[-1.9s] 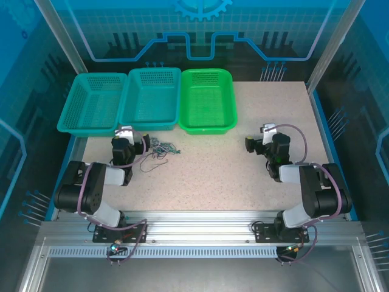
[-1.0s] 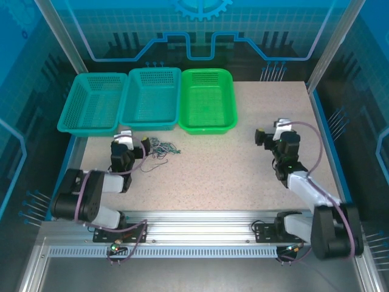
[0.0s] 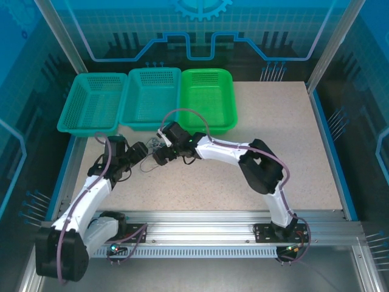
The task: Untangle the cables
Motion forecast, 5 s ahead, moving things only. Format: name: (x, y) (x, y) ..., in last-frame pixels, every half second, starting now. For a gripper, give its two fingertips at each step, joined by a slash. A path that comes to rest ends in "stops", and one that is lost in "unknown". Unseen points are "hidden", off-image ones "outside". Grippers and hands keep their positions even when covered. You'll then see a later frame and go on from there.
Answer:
black cable: (154, 150) (154, 151) (154, 151) (152, 152) (156, 151) (158, 152) (156, 153) (158, 154) (161, 155) (159, 154) (158, 156)
dark blue cable: (156, 156) (156, 157) (156, 157) (155, 158) (163, 160) (169, 162) (171, 164) (179, 164) (183, 161) (179, 159) (178, 162)
green cable: (165, 148) (163, 150) (162, 152) (161, 154) (170, 154) (173, 154) (174, 155) (181, 155) (186, 151) (182, 149) (181, 153)
white cable: (160, 149) (159, 150) (158, 151) (157, 153) (167, 153) (172, 155) (172, 157) (178, 157) (181, 155) (177, 155) (175, 157)
robot's left gripper: (130, 158)/(143, 148) (140, 155)/(144, 151) (139, 154)/(145, 147) (140, 155)/(144, 151) (135, 149)/(136, 149) (124, 147)/(124, 147) (127, 147)/(128, 147) (109, 157)/(110, 157) (122, 159)/(128, 152) (150, 162)/(155, 148) (156, 148)/(156, 147)
robot's right gripper: (158, 157)/(174, 146) (164, 157)/(168, 154) (164, 157)/(166, 155) (163, 160)/(164, 159) (172, 156)/(172, 156) (190, 162)/(197, 159) (153, 150)/(165, 141) (185, 149)/(185, 149) (185, 150)/(185, 150) (179, 150)/(180, 149) (179, 152)/(180, 152)

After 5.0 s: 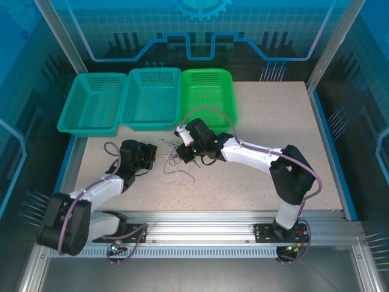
black cable: (158, 156) (169, 162) (169, 162) (169, 162) (170, 158) (173, 153) (167, 157) (165, 158) (165, 157) (172, 152) (174, 154)
dark blue cable: (178, 162) (195, 170) (193, 173) (194, 172) (212, 161) (213, 150) (211, 152) (211, 153) (211, 151) (225, 147) (219, 152)
green cable: (181, 153) (202, 166) (201, 170) (202, 170) (215, 162) (218, 146) (214, 144) (213, 144) (212, 142) (227, 139) (221, 144)
white cable: (175, 157) (197, 165) (196, 169) (197, 169) (211, 159) (212, 149) (206, 148) (205, 148) (205, 146) (218, 143) (217, 145)
robot's left gripper: (156, 148)/(156, 147) (127, 148)/(127, 148) (132, 145)/(132, 145) (128, 148)/(128, 148) (114, 155)/(114, 154) (141, 146)/(152, 140) (175, 144)/(188, 159) (187, 151)/(196, 167) (191, 158)/(191, 158) (181, 145)/(181, 145) (174, 144)/(183, 150)
robot's right gripper: (179, 152)/(180, 152) (199, 161)/(202, 161) (184, 157)/(194, 152) (191, 160)/(197, 158) (230, 142)/(231, 142) (217, 129)/(217, 129) (208, 128)/(208, 128) (206, 129)/(207, 129) (207, 128)/(207, 127) (248, 127)/(248, 127) (230, 126)/(231, 126)

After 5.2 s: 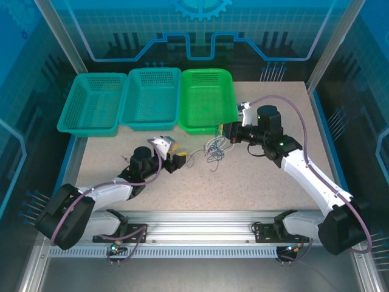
black cable: (173, 155) (173, 156) (169, 158) (164, 161) (160, 164) (160, 166) (161, 168) stops
dark blue cable: (215, 155) (215, 154) (205, 157) (195, 161) (184, 164) (191, 164) (194, 164) (200, 164) (209, 163) (207, 169) (205, 172)
green cable: (216, 146) (216, 144) (204, 148) (192, 152) (180, 157) (185, 159) (188, 160) (185, 161) (177, 159) stops
white cable: (216, 147) (215, 147) (204, 150) (193, 153) (181, 156) (185, 158) (186, 160) (184, 160) (177, 159) stops
robot's left gripper: (178, 146)/(186, 153) (191, 146)/(198, 158) (200, 143)/(202, 147) (186, 142)/(186, 143) (188, 151)/(188, 151) (187, 159)/(187, 159) (182, 170)/(182, 170) (174, 166)/(175, 166) (165, 164)/(166, 164) (173, 169)/(173, 169) (173, 167)/(173, 167)
robot's right gripper: (220, 127)/(221, 127) (217, 125)/(217, 125) (214, 127)/(214, 127) (242, 143)/(243, 143) (234, 162)/(241, 164) (198, 151)/(206, 150) (185, 156)/(195, 153) (197, 158)/(197, 158) (249, 159)/(249, 159) (213, 149)/(224, 147) (179, 162)/(190, 156)

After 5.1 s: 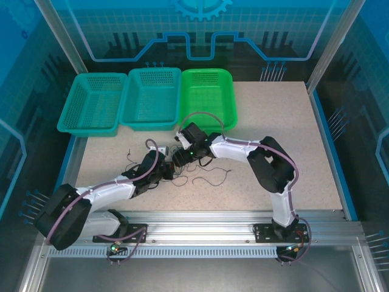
black cable: (158, 169) (158, 167) (157, 167) (157, 170) (157, 170) (156, 169) (152, 166) (148, 162) (153, 159) (141, 117) (127, 91)
dark blue cable: (205, 173) (205, 173) (211, 170) (213, 167) (210, 165) (214, 165) (234, 165) (254, 164) (243, 176) (239, 182) (237, 180)
green cable: (179, 157) (182, 154) (185, 150) (181, 151) (177, 151) (186, 151) (230, 149) (274, 146) (254, 151) (250, 155) (247, 153)
white cable: (178, 159) (181, 159) (187, 155) (184, 154) (180, 153) (188, 153) (230, 151) (271, 149) (253, 155) (251, 157) (249, 155)
robot's left gripper: (172, 166)/(172, 166) (160, 161)/(160, 161) (163, 160)/(163, 160) (171, 171)/(172, 171) (164, 170)/(164, 170) (161, 171)/(161, 171) (154, 164)/(154, 164) (149, 160)/(149, 160) (151, 152)/(152, 152) (113, 67)/(113, 66) outside
robot's right gripper: (176, 161)/(187, 156) (190, 160)/(191, 160) (217, 155)/(217, 155) (204, 153)/(213, 151) (169, 146)/(178, 142) (163, 144)/(171, 139) (187, 138)/(187, 138) (295, 133)/(296, 134) (267, 141)/(267, 141) (266, 143)/(266, 143) (261, 139)/(262, 139)

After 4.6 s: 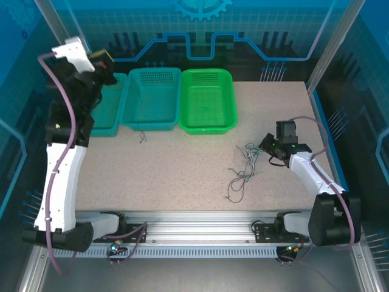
black cable: (137, 106) (124, 87) (115, 105) (111, 119) (104, 107) (101, 102) (103, 107) stops
dark blue cable: (238, 182) (236, 179) (235, 179) (234, 179) (234, 179) (234, 179) (233, 180) (233, 180) (231, 181) stops
green cable: (250, 155) (246, 152) (242, 151) (240, 151) (240, 151) (239, 151) (238, 151) (237, 151) (233, 151) (229, 150) (233, 147)
white cable: (251, 157) (248, 155) (243, 154) (241, 154) (241, 154) (240, 154) (239, 154) (238, 154) (234, 154) (229, 154) (230, 150)
robot's left gripper: (105, 53)/(105, 53) outside (72, 38)/(73, 38) (77, 78)/(78, 78) (41, 16)/(42, 16) outside (77, 67)/(77, 67) (71, 86)/(91, 77) (151, 91)/(167, 94) (205, 148)/(214, 159) (216, 156)/(216, 156)
robot's right gripper: (266, 144)/(266, 144) (261, 140)/(261, 140) (254, 139)/(254, 139) (252, 137)/(252, 138) (252, 137)/(252, 138) (250, 137)/(250, 137) (250, 139)/(250, 139) (250, 137)/(250, 137) (241, 135)/(241, 135) (236, 128)/(237, 128) (238, 126)/(238, 126)

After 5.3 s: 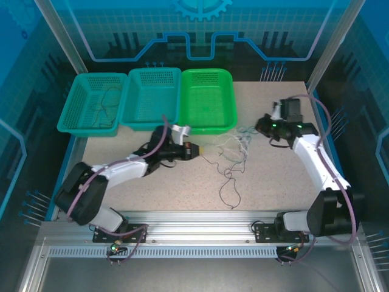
dark blue cable: (229, 179) (242, 180) (234, 188) (233, 189) (229, 189) (225, 187) (226, 186) (228, 178) (218, 171) (218, 171) (224, 170)
green cable: (239, 144) (236, 150) (223, 159) (218, 164) (214, 172) (211, 171) (206, 168) (193, 157) (186, 161) (186, 158) (190, 150)
white cable: (232, 147) (261, 157) (248, 162) (245, 164) (236, 162) (232, 162) (230, 159) (215, 154) (198, 156) (201, 152) (215, 148)
robot's left gripper: (202, 150)/(202, 150) (168, 137)/(168, 137) (164, 138)/(165, 138) (148, 157)/(152, 156) (187, 157)/(194, 163) (213, 160)/(221, 168) (220, 166)/(220, 166) (194, 140)/(194, 140) (195, 146)/(195, 146) (191, 147)/(191, 147) (158, 138)/(159, 138)
robot's right gripper: (257, 126)/(257, 126) (278, 150)/(280, 151) (241, 138)/(252, 140) (241, 160)/(248, 160) (235, 147)/(235, 147) (232, 146)/(232, 146) (234, 144)/(235, 144) (279, 159)/(279, 160) (215, 146)/(225, 145) (197, 157)/(202, 156) (236, 154)/(236, 154)

